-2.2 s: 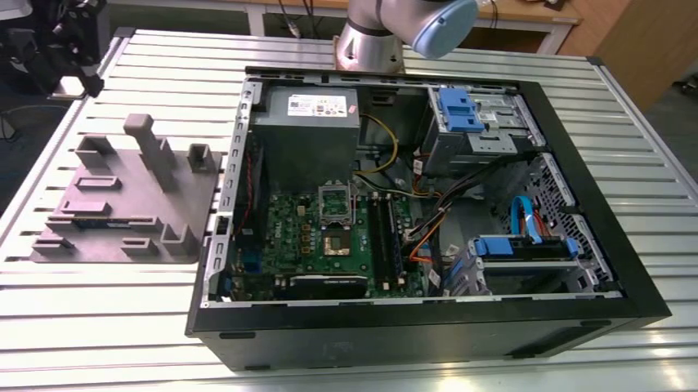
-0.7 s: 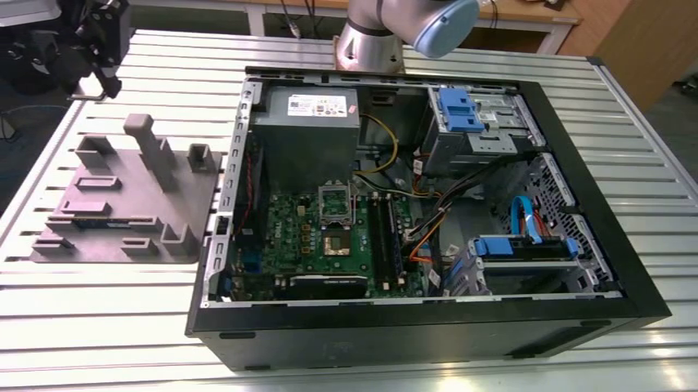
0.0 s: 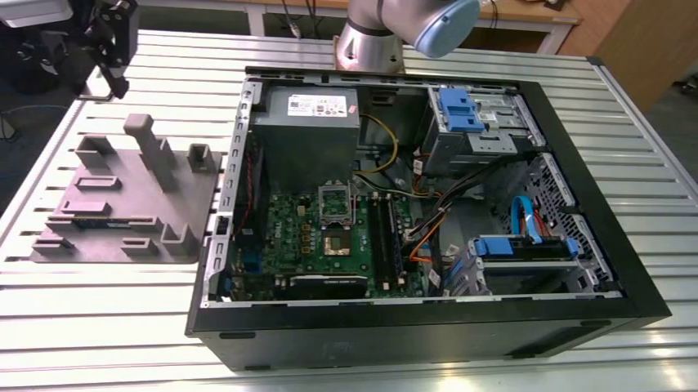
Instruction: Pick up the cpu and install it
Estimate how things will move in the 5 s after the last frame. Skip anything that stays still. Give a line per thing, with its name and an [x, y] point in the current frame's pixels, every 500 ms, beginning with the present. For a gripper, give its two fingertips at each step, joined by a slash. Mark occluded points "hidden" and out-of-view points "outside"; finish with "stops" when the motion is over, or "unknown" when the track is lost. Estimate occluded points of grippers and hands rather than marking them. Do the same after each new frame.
square silver CPU: [96, 88] [101, 88] [106, 88] [109, 89] [112, 89] [115, 89] [118, 90] [121, 90] [124, 90] [128, 90] [132, 90]
gripper: [123, 101]/[87, 99] [128, 101]/[93, 99] [133, 101]/[97, 99] [136, 101]/[100, 100] [139, 101]/[104, 100] [142, 101]/[107, 100] [145, 101]/[109, 100] [147, 102]/[112, 100] [150, 102]/[115, 100] [153, 102]/[118, 100] [157, 102]/[122, 101]

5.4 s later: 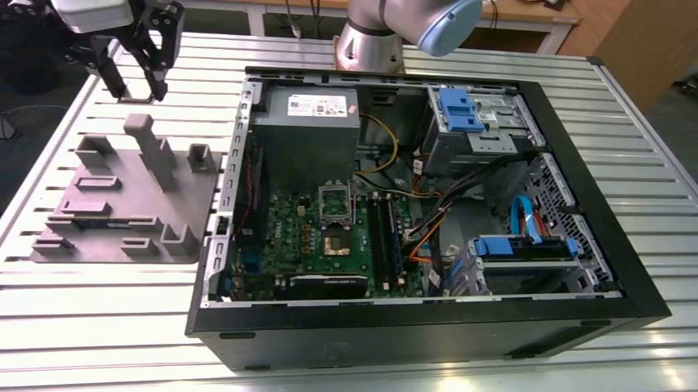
square silver CPU: [135, 90] [149, 92] [162, 93] [175, 94] [189, 95] [202, 96] [215, 97] [218, 97] [218, 97] [218, 99] [224, 100]
gripper: [162, 102]/[127, 101] [171, 102]/[136, 101] [186, 103]/[151, 101] [207, 103]/[173, 102] [227, 105]/[193, 103] [239, 106]/[205, 104] stops

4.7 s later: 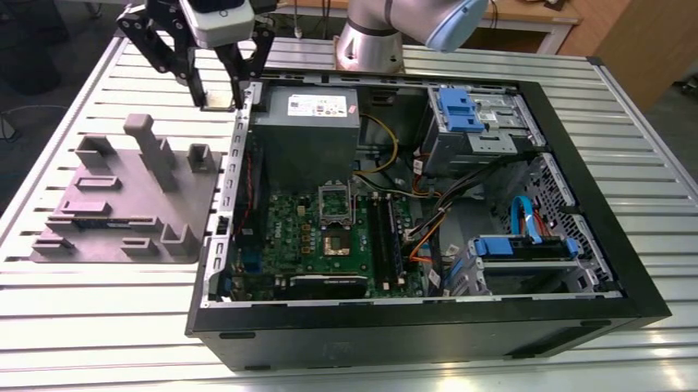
square silver CPU: [218, 100] [228, 100] [239, 101] [249, 101] [260, 101] [273, 102] [286, 103] [293, 110] [301, 116] [308, 123] [313, 125]
gripper: [240, 109]/[205, 108] [246, 109]/[211, 108] [256, 109]/[221, 108] [267, 110]/[233, 108] [279, 110]/[246, 109] [291, 110]/[258, 109] [304, 111]/[271, 110] [312, 115]/[279, 114] [313, 127]/[279, 125] [324, 130]/[291, 129] [344, 131]/[311, 130]

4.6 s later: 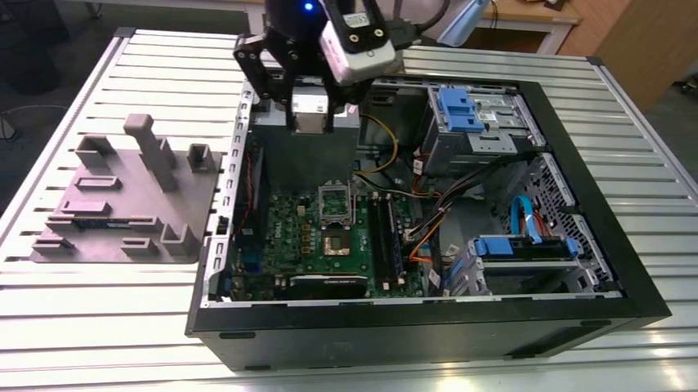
square silver CPU: [310, 124] [314, 125] [318, 126] [322, 127] [326, 128] [336, 133] [346, 137] [350, 140] [350, 142] [350, 144] [351, 150]
gripper: [328, 130]/[295, 129] [345, 131]/[312, 130] [345, 132]/[312, 130] [345, 132]/[312, 131] [346, 137]/[313, 136] [357, 143]/[324, 141] [368, 144]/[335, 143] [369, 144]/[336, 143] [369, 146]/[336, 144] [369, 149]/[336, 148] [369, 154]/[336, 153]

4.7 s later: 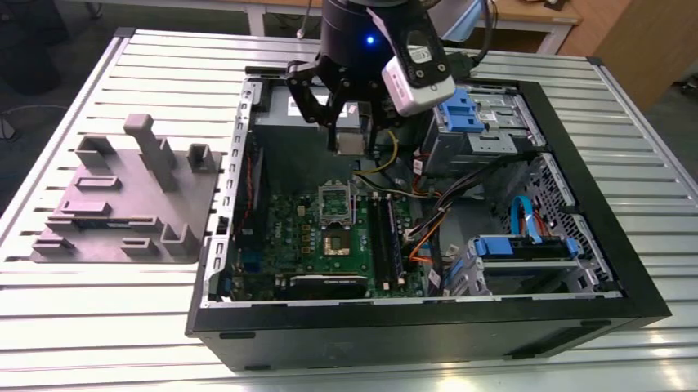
square silver CPU: [350, 145] [352, 153] [353, 161] [355, 169] [356, 175] [354, 180] [353, 182] [353, 182] [353, 185] [353, 189] [352, 192]
gripper: [369, 150]/[336, 149] [368, 159]/[336, 158] [370, 172]/[337, 171] [374, 176]/[342, 176] [373, 182]/[342, 181] [372, 186]/[341, 186] [372, 187]/[341, 186] [372, 187]/[341, 186] [371, 190]/[341, 189] [370, 194]/[340, 194] [369, 198]/[340, 199]

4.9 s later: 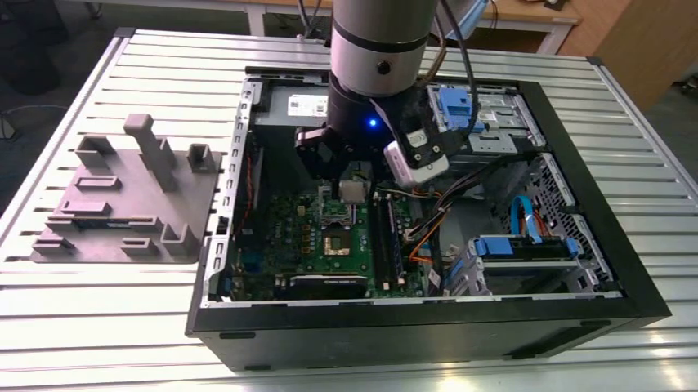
square silver CPU: [352, 192] [351, 195] [351, 199] [349, 202] [348, 203] [346, 204] [345, 207] stops
gripper: [369, 197]/[340, 198] [369, 201]/[340, 202] [368, 205]/[339, 206] [368, 206]/[339, 207] [366, 207]/[337, 207] [363, 210]/[335, 210] [363, 213]/[335, 214] stops

